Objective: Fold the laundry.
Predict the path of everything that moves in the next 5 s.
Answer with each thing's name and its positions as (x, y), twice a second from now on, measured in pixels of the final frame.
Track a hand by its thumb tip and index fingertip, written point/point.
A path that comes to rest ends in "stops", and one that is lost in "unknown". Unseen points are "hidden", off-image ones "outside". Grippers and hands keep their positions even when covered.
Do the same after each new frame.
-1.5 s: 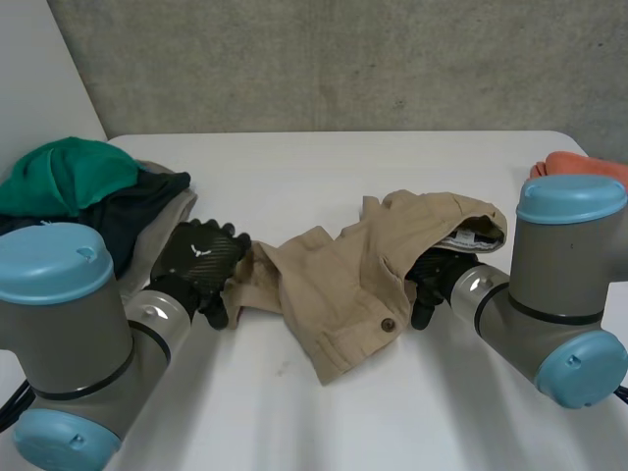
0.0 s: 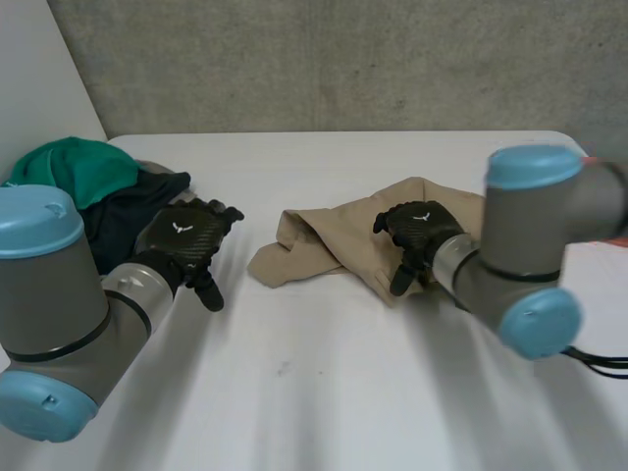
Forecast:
khaki shorts: (378, 240) (381, 253) (378, 262) (325, 218) (321, 119) (320, 260) (318, 258) (318, 247) (305, 223) (280, 179) (263, 167)
left robot hand: (216, 305)/(239, 216) (224, 286)/(239, 199) (231, 263)/(230, 222) (181, 163)/(190, 132) (184, 130)/(200, 83) (207, 351)/(235, 271) (193, 379)/(217, 316) (209, 336)/(228, 293) (174, 240)/(189, 208) (126, 152)/(134, 120) outside
right robot hand: (396, 290)/(377, 229) (378, 238)/(349, 207) (409, 188)/(387, 163) (449, 157)/(428, 140) (452, 70)/(429, 47) (434, 312)/(394, 253) (444, 362)/(408, 313) (409, 304)/(383, 263) (449, 224)/(427, 200) (508, 132)/(489, 115) outside

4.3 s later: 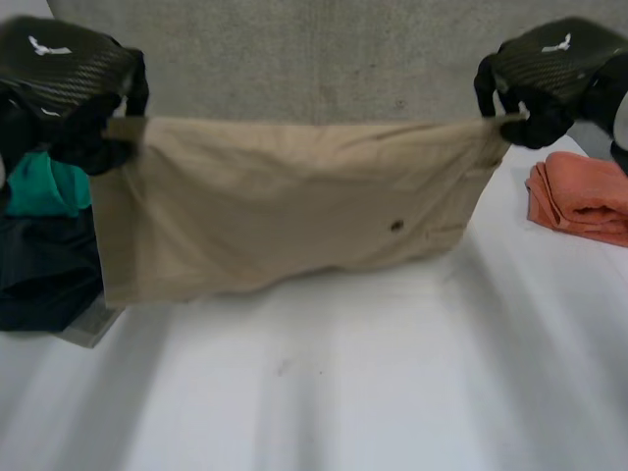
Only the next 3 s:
khaki shorts: (286, 200) (270, 147) (253, 197) (239, 237) (266, 268) (307, 215) (294, 96)
left robot hand: (126, 152)/(134, 120) outside outside (178, 162)/(192, 130) (148, 223)/(160, 193) (153, 322)/(165, 297) outside
right robot hand: (508, 132)/(489, 115) outside outside (328, 226)/(293, 172) (377, 253)/(348, 224) (467, 182)/(439, 157) (455, 20)/(446, 2)

